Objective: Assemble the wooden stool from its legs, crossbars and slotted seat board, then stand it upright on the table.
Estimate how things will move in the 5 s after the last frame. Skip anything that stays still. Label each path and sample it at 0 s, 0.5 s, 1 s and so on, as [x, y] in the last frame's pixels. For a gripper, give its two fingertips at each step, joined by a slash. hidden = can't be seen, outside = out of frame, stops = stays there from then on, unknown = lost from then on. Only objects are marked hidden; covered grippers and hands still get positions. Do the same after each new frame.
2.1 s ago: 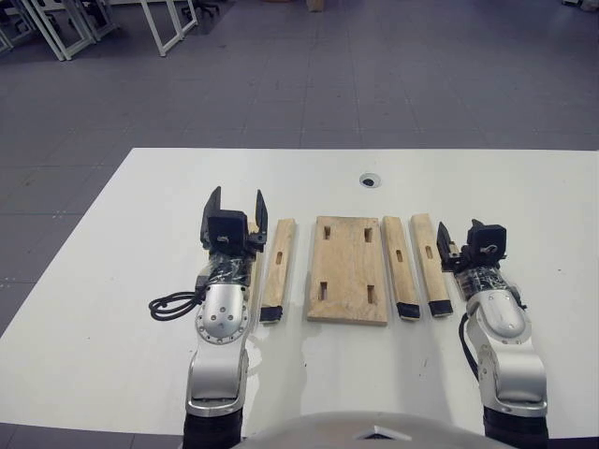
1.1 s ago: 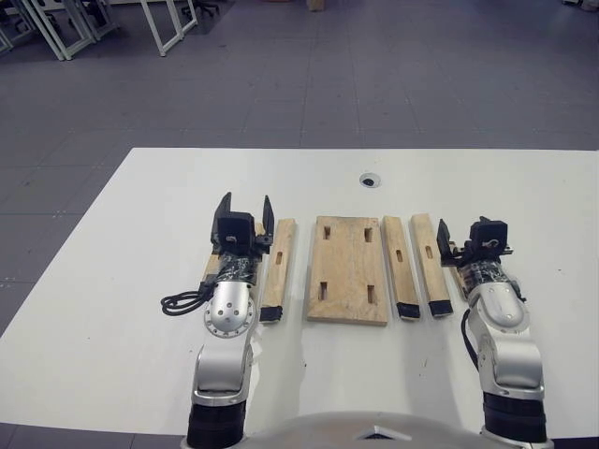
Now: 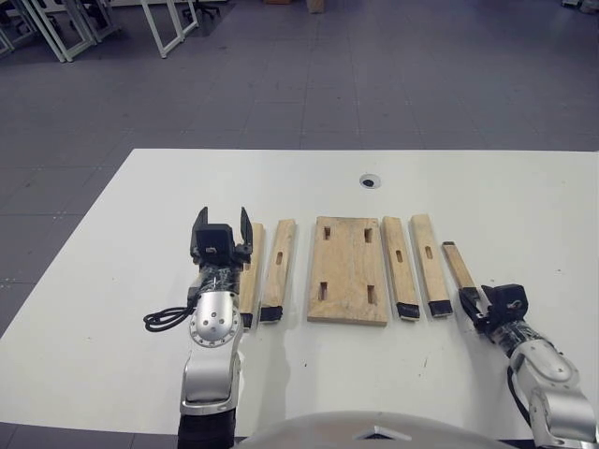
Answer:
short wooden crossbar: [460, 270] [464, 174] [381, 153] [343, 165] [341, 176] [270, 200] [219, 223] [227, 235] [235, 239] [237, 232] [229, 223]
left gripper: [206, 207]/[243, 207] [222, 175]/[255, 162] [314, 157]/[326, 149] [332, 145]/[343, 135] [332, 155]/[340, 149] [261, 182]/[269, 179] [209, 206]/[218, 204] [215, 220]/[225, 218] [225, 224]/[233, 222] [228, 217]/[236, 215] [219, 208]/[228, 206]
right gripper: [461, 289]/[482, 285] [466, 201]/[485, 195] [393, 185]/[410, 174] [362, 198]/[377, 183] [361, 206]/[375, 190] [388, 215]/[410, 198] [408, 224]/[436, 206] [408, 228]/[435, 210] [408, 230]/[434, 212] stops

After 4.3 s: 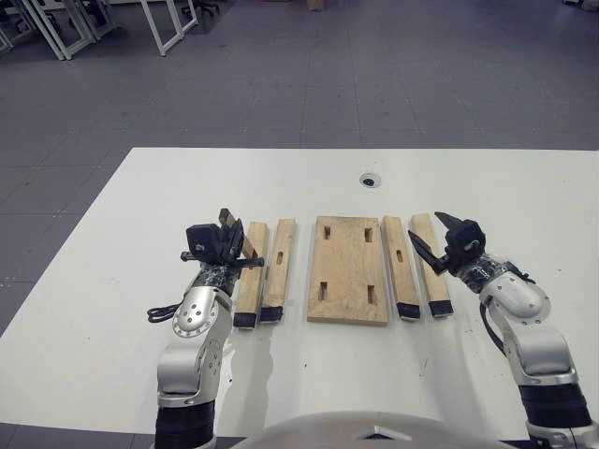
short wooden crossbar: [240, 235] [232, 227] [232, 230] [238, 244] [239, 251] [240, 255] [242, 238] [243, 228] stops
slotted wooden leg: [252, 275] [252, 275] [252, 275] [251, 277] [250, 283] [250, 284] [250, 269] [250, 260] stops
left gripper: [231, 221]/[240, 219] [222, 211]/[231, 210] [222, 214]/[231, 212] [230, 228]/[239, 226] [233, 237]/[242, 236] [235, 240]/[243, 239] [237, 224]/[246, 222] [219, 192]/[235, 192] [184, 154]/[213, 156] [200, 178]/[227, 182] [217, 203]/[241, 209]
right gripper: [408, 230]/[434, 212] [409, 232]/[435, 215] [409, 234]/[435, 216] [409, 236]/[435, 218] [410, 240]/[436, 222] [410, 241]/[436, 225] [411, 241]/[437, 227] [410, 242]/[436, 229] [409, 243]/[435, 230] [408, 245]/[434, 232] [407, 247]/[433, 235]

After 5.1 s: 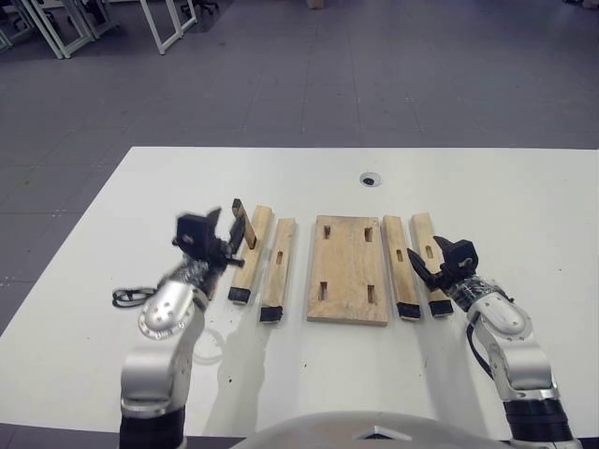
short wooden crossbar: [244, 224] [244, 224] [244, 224] [276, 187] [316, 141] [337, 149] [350, 152] [376, 155] [386, 162] [384, 172] [373, 186]
slotted wooden leg: [251, 255] [251, 255] [251, 255] [300, 217] [361, 169] [383, 179] [399, 187] [417, 193] [425, 197] [427, 199] [412, 205]
slotted wooden seat board: [347, 269] [347, 269] [347, 269] [347, 269] [347, 269] [347, 269] [347, 269] [347, 269] [342, 270] [334, 271] [323, 274]
left gripper: [220, 208]/[243, 214] [225, 240]/[250, 243] [230, 271]/[256, 272] [273, 252]/[293, 253] [325, 220]/[337, 221] [342, 229]/[352, 232] [346, 237]/[357, 241] [300, 217]/[321, 230] [285, 221]/[304, 242] [297, 245]/[307, 272] [285, 247]/[293, 273]
right gripper: [407, 248]/[433, 236] [407, 248]/[433, 236] [407, 248]/[433, 236] [385, 230]/[409, 214] [358, 207]/[378, 186] [350, 201]/[362, 193] [355, 206]/[364, 204] [377, 206]/[383, 206] [390, 207]/[391, 211] [394, 208]/[389, 219] [386, 215]/[379, 226]

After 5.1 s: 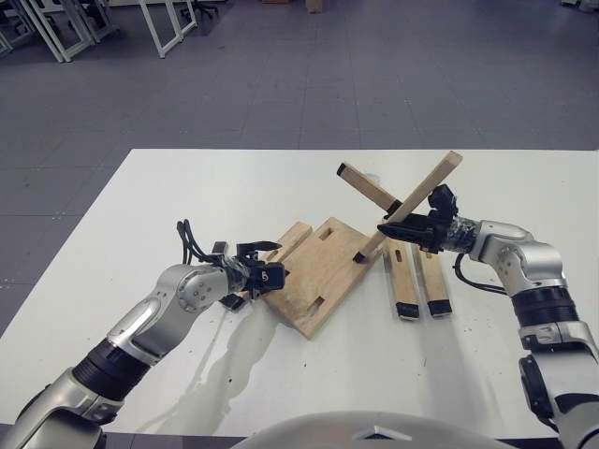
short wooden crossbar: [371, 189] [342, 193] [346, 191] [350, 189] [355, 187] [355, 187] [354, 190] [353, 196] [359, 184] [352, 182] [353, 184]
slotted wooden leg: [408, 207] [382, 201] [386, 200] [389, 198] [393, 196] [393, 196] [393, 198] [393, 204] [399, 192] [391, 188] [391, 194]
slotted wooden seat board: [320, 275] [321, 268] [323, 268] [325, 268] [327, 268] [327, 268] [327, 270] [329, 278] [336, 265] [332, 263] [325, 265]
slotted wooden leg: [431, 265] [431, 265] [431, 265] [431, 265] [431, 265] [431, 265] [431, 265] [431, 265] [433, 264] [443, 250] [459, 213]
left gripper: [282, 246]/[289, 272] [283, 243]/[291, 268] [284, 242]/[293, 268] [285, 241]/[294, 267] [286, 240]/[296, 267] [286, 240]/[296, 267] [285, 244]/[295, 270] [283, 254]/[295, 279] [285, 245]/[307, 266] [270, 249]/[299, 264] [239, 230]/[265, 251]
right gripper: [384, 217]/[377, 227] [365, 211]/[355, 226] [389, 197]/[390, 202] [413, 183]/[425, 178] [437, 169]/[461, 154] [413, 19]/[444, 17] [395, 109]/[424, 103] [454, 188]/[489, 186] [424, 277]/[455, 272] [436, 270]/[461, 267] [450, 236]/[476, 236]

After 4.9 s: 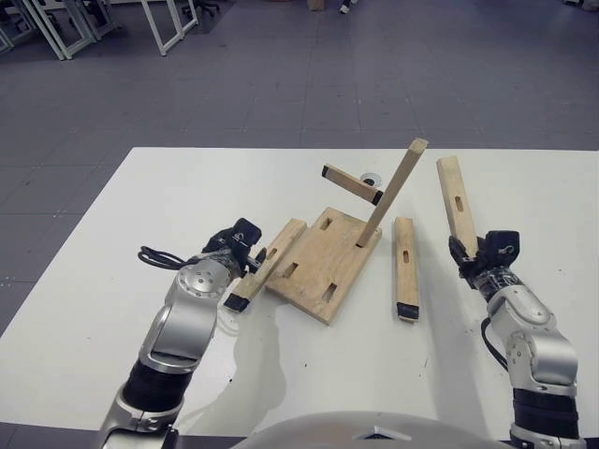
short wooden crossbar: [353, 184] [353, 184] [348, 183] [343, 182] [341, 181] [341, 181] [341, 181] [341, 181] [341, 181] [343, 185] [349, 193]
slotted wooden leg: [391, 194] [391, 194] [387, 186] [383, 179] [380, 175] [380, 175] [380, 175] [380, 175] [380, 175] [382, 177] [387, 182]
slotted wooden seat board: [325, 265] [325, 265] [334, 265] [344, 265] [350, 266] [350, 266] [350, 266] [350, 266] [350, 266] [354, 268] [366, 275]
slotted wooden leg: [460, 213] [459, 210] [467, 159] [475, 109] [427, 89] [350, 137] [332, 168] [301, 167] [267, 174] [267, 196] [285, 206]
left gripper: [239, 229]/[265, 249] [240, 235]/[264, 257] [258, 225]/[284, 245] [276, 215]/[304, 232] [325, 188]/[345, 193] [369, 168]/[387, 167] [368, 175]/[385, 178] [331, 170]/[343, 173] [290, 172]/[303, 178] [286, 194]/[300, 206] [303, 204]/[316, 217]
right gripper: [450, 237]/[476, 237] [449, 233]/[476, 233] [456, 193]/[484, 196] [463, 153]/[491, 159] [431, 154]/[457, 154] [385, 211]/[403, 200] [376, 237]/[389, 221] [377, 254]/[386, 236] [377, 273]/[381, 251] [380, 284]/[380, 255] [398, 292]/[390, 265]

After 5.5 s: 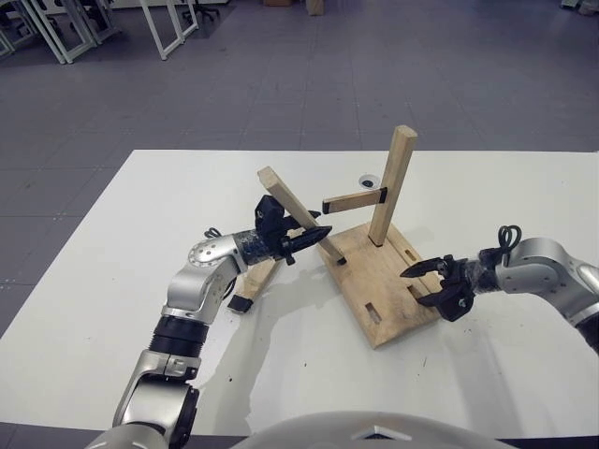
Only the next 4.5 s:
slotted wooden leg: [302, 216] [296, 211] [300, 210] [305, 208] [310, 208] [319, 209] [323, 210] [324, 209] [322, 204] [320, 200]
left gripper: [320, 213]/[332, 228] [313, 209]/[323, 222] [315, 209]/[327, 224] [318, 210]/[330, 224] [321, 212]/[334, 225] [330, 214]/[344, 226] [332, 214]/[346, 227] [332, 213]/[346, 226] [314, 231]/[330, 247] [299, 245]/[318, 263]
right gripper: [416, 300]/[400, 275] [413, 300]/[397, 275] [412, 300]/[396, 275] [401, 265]/[398, 234] [353, 215]/[355, 196] [334, 170]/[334, 165] [336, 189]/[337, 185] [355, 124]/[358, 118] [385, 157]/[388, 152] [404, 195]/[407, 192]

